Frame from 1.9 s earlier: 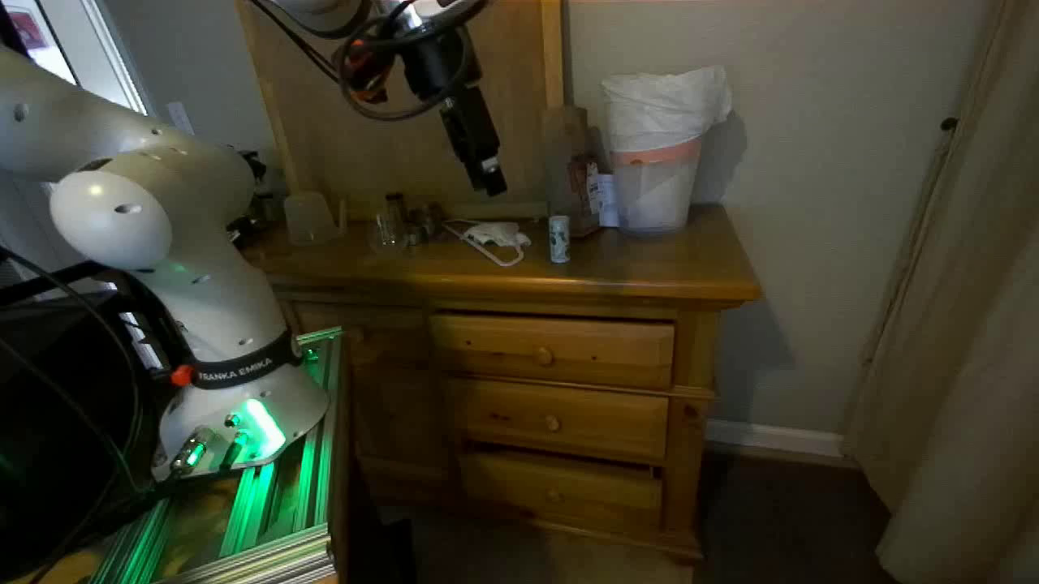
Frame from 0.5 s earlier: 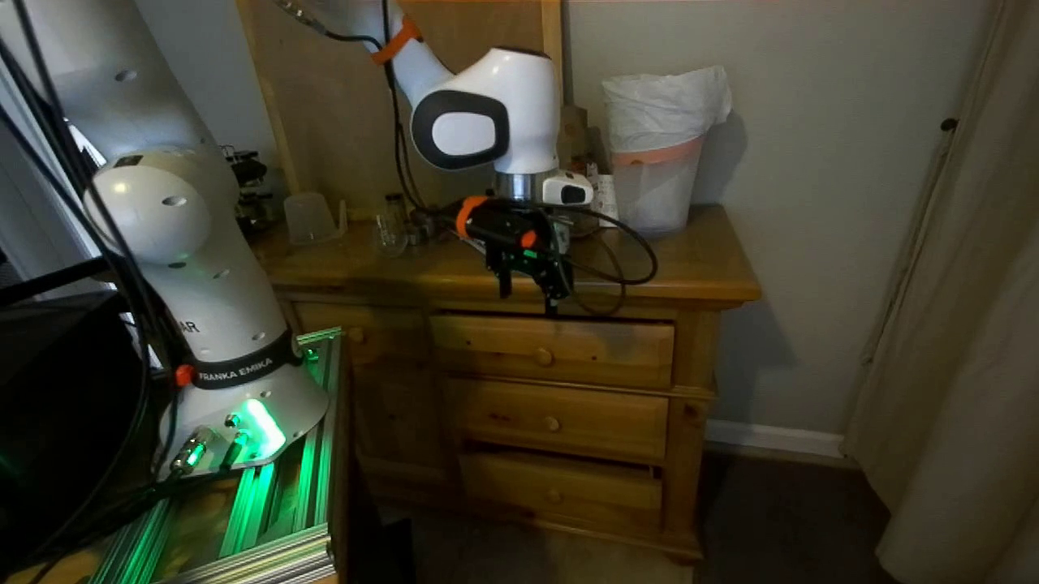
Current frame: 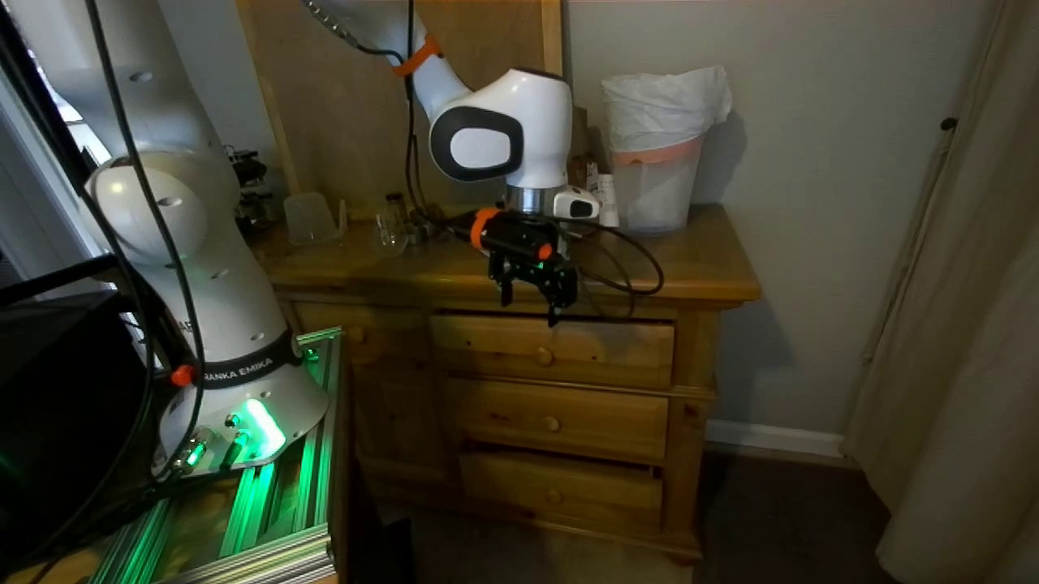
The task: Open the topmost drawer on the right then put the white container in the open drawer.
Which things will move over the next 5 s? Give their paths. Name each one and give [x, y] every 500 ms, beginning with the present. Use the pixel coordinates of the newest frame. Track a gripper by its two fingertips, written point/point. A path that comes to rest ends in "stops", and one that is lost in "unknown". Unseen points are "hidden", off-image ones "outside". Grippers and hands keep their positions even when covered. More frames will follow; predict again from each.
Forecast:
gripper: [554, 323]/[511, 306] [536, 312]/[492, 304] [539, 311]/[497, 304] [542, 317]/[499, 309] [548, 342]/[505, 333] [548, 355]/[506, 347] [544, 361]/[504, 353] [551, 357]/[511, 349] [554, 357]/[516, 349] [551, 359]/[531, 355] [551, 360]/[531, 356]

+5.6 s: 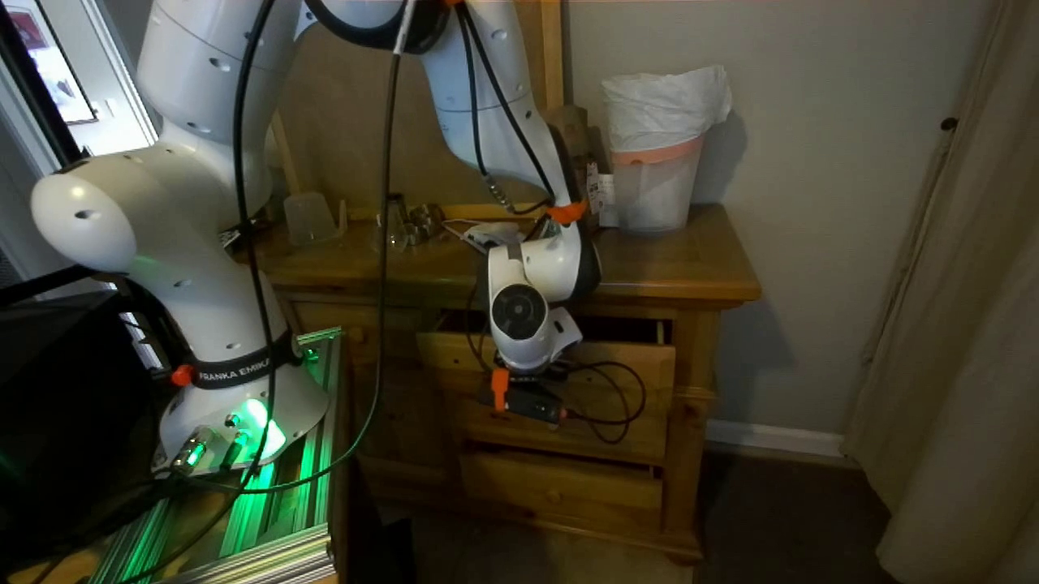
gripper: [544, 381]/[522, 375] [536, 403]/[513, 396] [538, 410]/[511, 400] [558, 408]/[511, 396] [547, 360]/[499, 361] [540, 351]/[492, 354] [550, 317]/[502, 326] [566, 238]/[521, 254] [580, 194]/[536, 207] [577, 205]/[534, 208] [578, 222]/[536, 221]

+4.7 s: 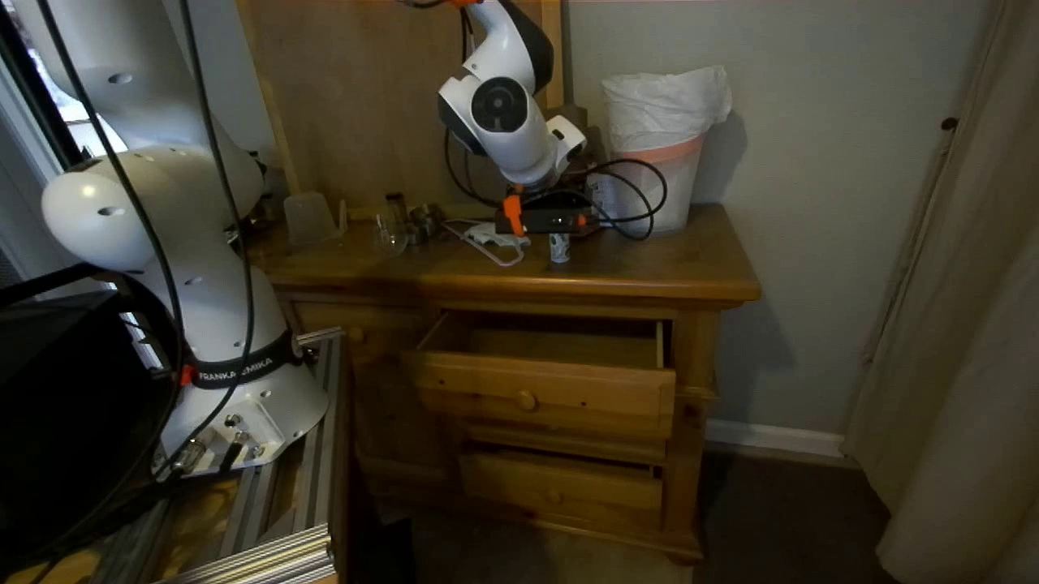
small white patterned container: [558, 238] [558, 238] [558, 238] [558, 238] [561, 238] [563, 230] [550, 230] [537, 235] hidden hidden hidden
gripper: [577, 212]/[534, 214] [578, 222]/[536, 221] [573, 221]/[545, 220] [573, 222]/[548, 221] [571, 222]/[551, 222] [575, 214]/[555, 214] [559, 203]/[538, 205] [546, 222]/[523, 224] [546, 225]/[524, 226] [545, 260]/[521, 259] [550, 284]/[527, 283]

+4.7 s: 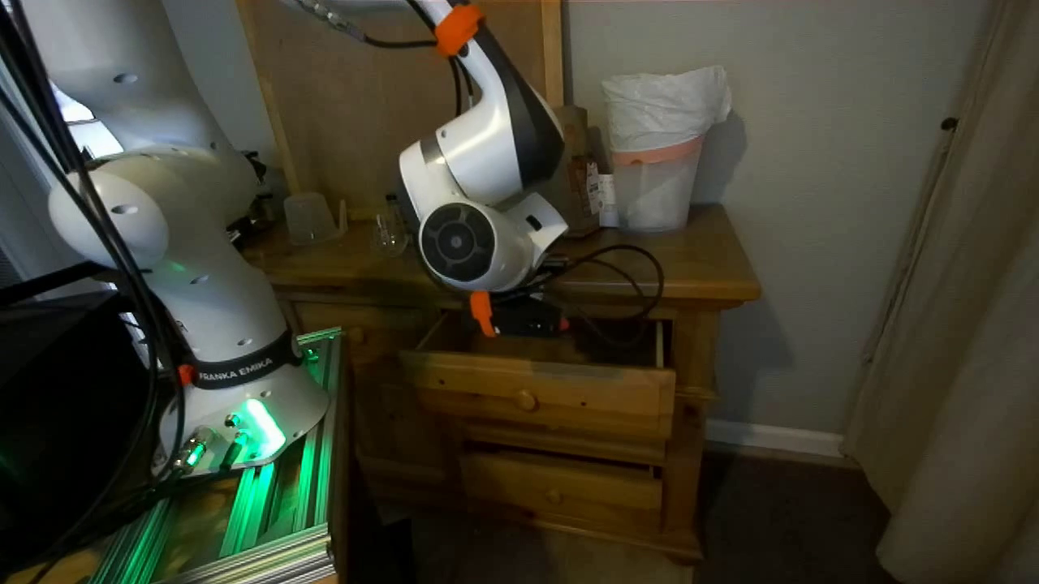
gripper: [542, 269]/[519, 269] [562, 286]/[539, 286] [579, 307]/[557, 307] [589, 325]/[567, 325] [596, 337]/[575, 337] [600, 344]/[580, 344] [604, 352]/[575, 352] [613, 350]/[570, 351] [621, 334]/[576, 337] [613, 332]/[564, 337] [608, 336]/[556, 343]

